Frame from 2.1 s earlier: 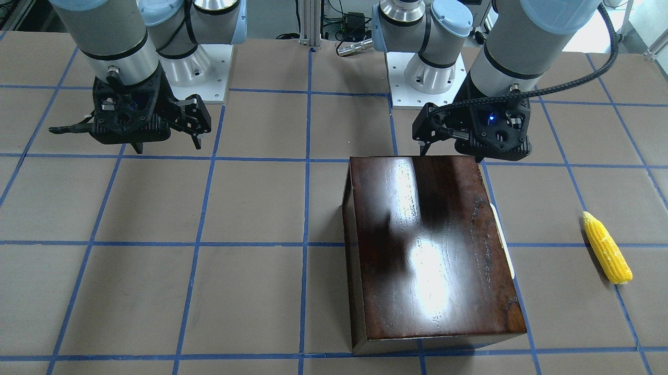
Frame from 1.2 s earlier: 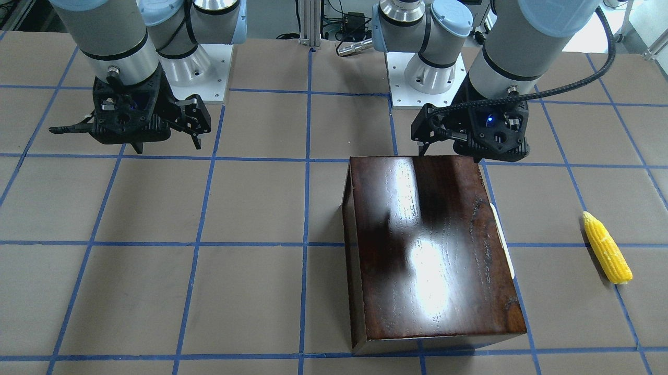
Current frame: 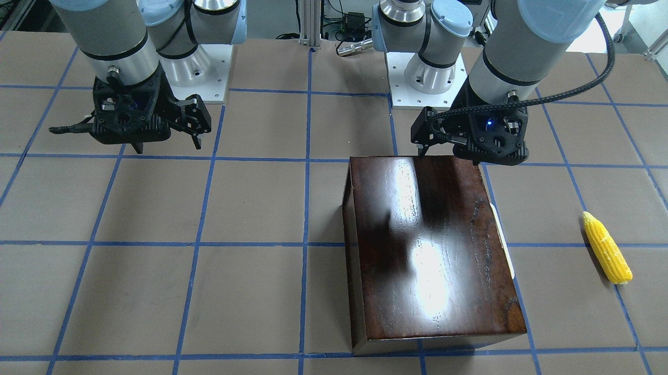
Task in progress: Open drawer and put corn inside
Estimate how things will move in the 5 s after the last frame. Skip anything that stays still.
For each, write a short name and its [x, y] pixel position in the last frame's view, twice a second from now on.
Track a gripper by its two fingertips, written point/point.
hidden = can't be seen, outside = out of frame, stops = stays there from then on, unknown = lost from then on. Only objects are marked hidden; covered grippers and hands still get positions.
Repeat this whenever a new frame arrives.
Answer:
robot's left gripper: [470, 161]/[421, 155] [493, 166]/[444, 161] [539, 170]/[492, 171] [583, 187]/[537, 188] [593, 209]/[553, 205] [580, 221]/[544, 216] [560, 234]/[524, 229] [546, 242]/[513, 236] [538, 246]/[505, 241] [530, 251]/[496, 245] [531, 253]/[496, 245]

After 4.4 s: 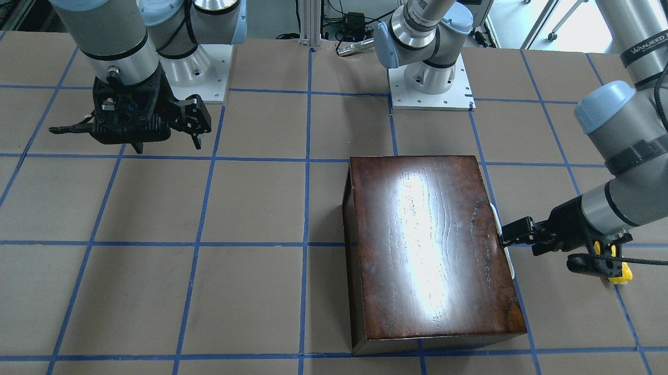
wooden drawer with white handle: [464, 247] [464, 247] [464, 247] [464, 247] [468, 247] [472, 247] [482, 246] [492, 246] [501, 246] [510, 247] [519, 248]
robot's left gripper: [530, 251]/[496, 245] [531, 253]/[497, 245] [530, 254]/[496, 246] [530, 255]/[496, 247] [538, 255]/[505, 247] [542, 256]/[508, 247] [550, 256]/[517, 246] [561, 257]/[528, 247] [568, 259]/[535, 248] [577, 261]/[543, 250] [588, 258]/[554, 248]

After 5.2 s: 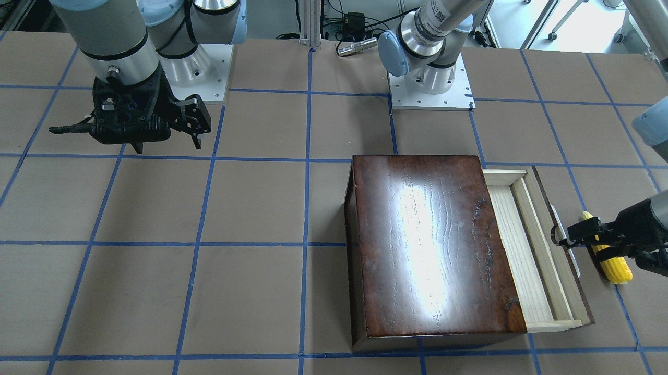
yellow corn cob: [607, 248] [607, 248] [607, 248] [607, 248] [607, 248] [608, 248] [608, 249] [608, 249] [620, 251] [636, 252] [622, 247]
robot's left gripper: [596, 257]/[561, 247] [603, 258]/[568, 248] [619, 250]/[582, 241] [651, 238]/[615, 234] [639, 237]/[607, 238] [634, 247]/[603, 250] [627, 254]/[597, 257] [616, 259]/[602, 260] [632, 262]/[623, 263] [659, 257]/[648, 257] [648, 253]/[635, 252]

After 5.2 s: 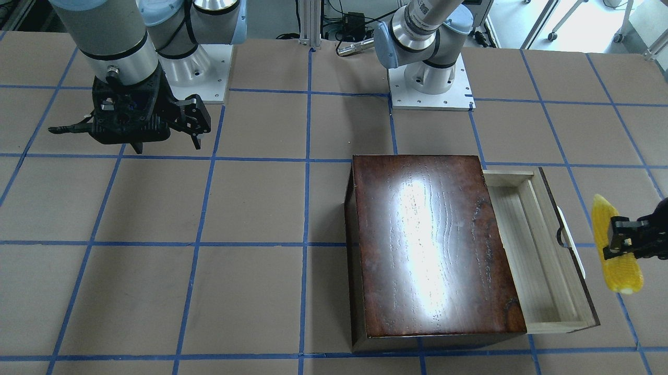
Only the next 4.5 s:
yellow corn cob: [616, 245] [583, 245] [551, 246] [535, 248] [522, 249] stops
robot's left gripper: [624, 257]/[611, 254] [572, 259]/[560, 257] [543, 258]/[533, 257] [527, 257]/[517, 256] [536, 257]/[512, 255] [554, 253]/[512, 249] [575, 243]/[528, 241] [550, 224]/[498, 219] [503, 201]/[451, 196] [484, 181]/[434, 176]

